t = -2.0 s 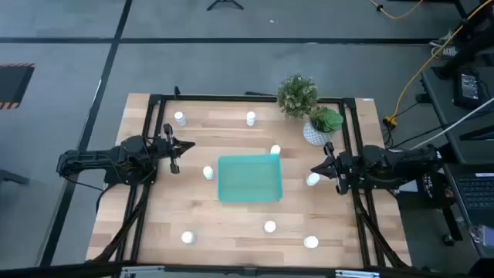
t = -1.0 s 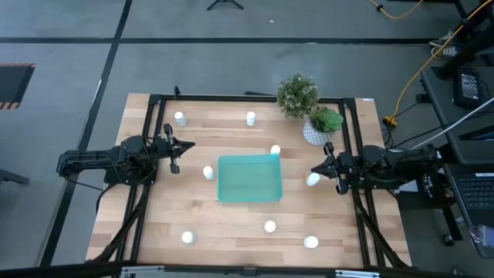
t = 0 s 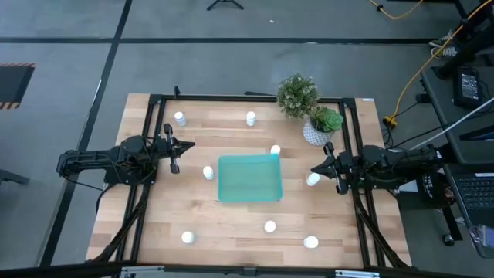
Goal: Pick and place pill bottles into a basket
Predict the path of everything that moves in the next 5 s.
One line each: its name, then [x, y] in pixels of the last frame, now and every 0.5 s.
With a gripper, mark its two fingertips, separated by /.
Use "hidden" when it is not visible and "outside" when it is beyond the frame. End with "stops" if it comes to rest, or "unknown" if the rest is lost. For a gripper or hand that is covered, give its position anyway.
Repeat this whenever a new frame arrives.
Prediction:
robot's left gripper: [195, 144]/[195, 144] [195, 144]/[195, 144] [195, 144]/[195, 144] [195, 144]/[195, 144] [195, 144]/[195, 144] [195, 144]/[195, 144] [195, 144]/[195, 144] [194, 139]/[194, 140] [194, 139]/[194, 139] [192, 133]/[192, 134] [189, 128]/[194, 138]

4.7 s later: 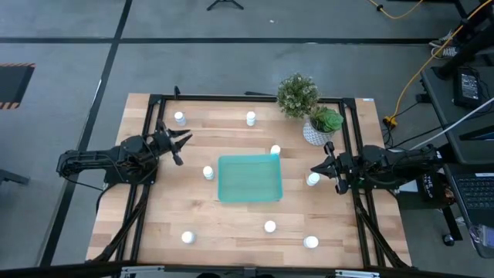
robot's left gripper: [191, 131]/[193, 135] [189, 127]/[194, 138] [184, 120]/[192, 130] [179, 108]/[190, 115] [180, 112]/[192, 116] [172, 115]/[183, 118] [171, 114]/[182, 118] [171, 116]/[183, 120] [172, 113]/[185, 117] stops
robot's right gripper: [312, 171]/[312, 170] [312, 170]/[312, 170] [313, 163]/[313, 163] stops

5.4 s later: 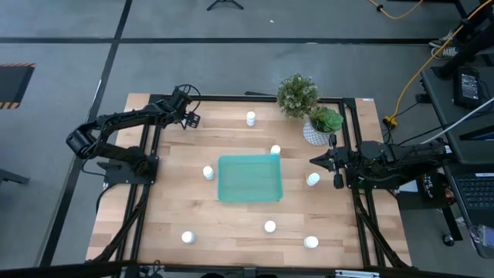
white pill bottle: [180, 119] [180, 119] [180, 119] [180, 119] [180, 119] [180, 119] [180, 119] [181, 119] [188, 119] [197, 123] [209, 133]
robot's left gripper: [180, 111]/[191, 116] [178, 115]/[188, 119] [176, 114]/[187, 119] [175, 115]/[186, 120] [176, 114]/[185, 118] [176, 115]/[185, 119] [178, 116]/[185, 119] [179, 117]/[185, 119] [186, 118]/[191, 122] [194, 118]/[197, 122] [207, 126]/[209, 133]

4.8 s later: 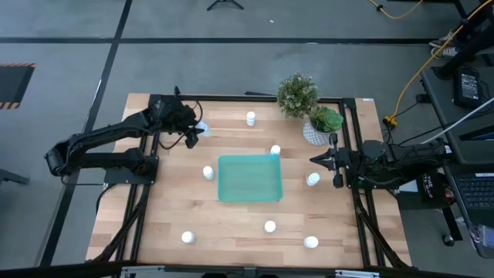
white pill bottle: [204, 129] [218, 139] [227, 156] [230, 161] stops
robot's left gripper: [201, 124]/[204, 130] [215, 134]/[216, 142] [226, 150]/[225, 158] [228, 156]/[227, 164] [230, 161]/[230, 168] [230, 160]/[230, 168] [230, 160]/[230, 167] [230, 159]/[230, 167] [229, 156]/[230, 165] [230, 157]/[230, 167] [225, 151]/[225, 162]

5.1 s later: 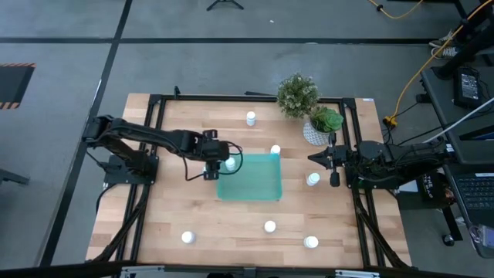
robot's left gripper: [220, 151]/[220, 161] [207, 150]/[208, 160] [202, 151]/[203, 160] [204, 153]/[204, 165] [205, 161]/[205, 172] [206, 168]/[206, 179] [207, 166]/[207, 177] [208, 166]/[209, 177] [209, 168]/[210, 176] [207, 167]/[207, 175] [205, 159]/[205, 167]

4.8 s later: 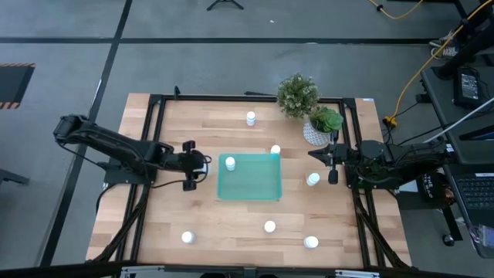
white pill bottle: [204, 168] [211, 164] [218, 169] [224, 173] [228, 176] [229, 179] [229, 181] stops
robot's left gripper: [205, 164]/[205, 172] [210, 159]/[209, 167] [222, 169]/[220, 177] [229, 170]/[228, 178] [229, 171]/[228, 178] [229, 175]/[227, 182] [229, 176]/[227, 183] [229, 176]/[227, 185] [227, 173]/[225, 182] [215, 161]/[214, 167] [214, 156]/[214, 156]

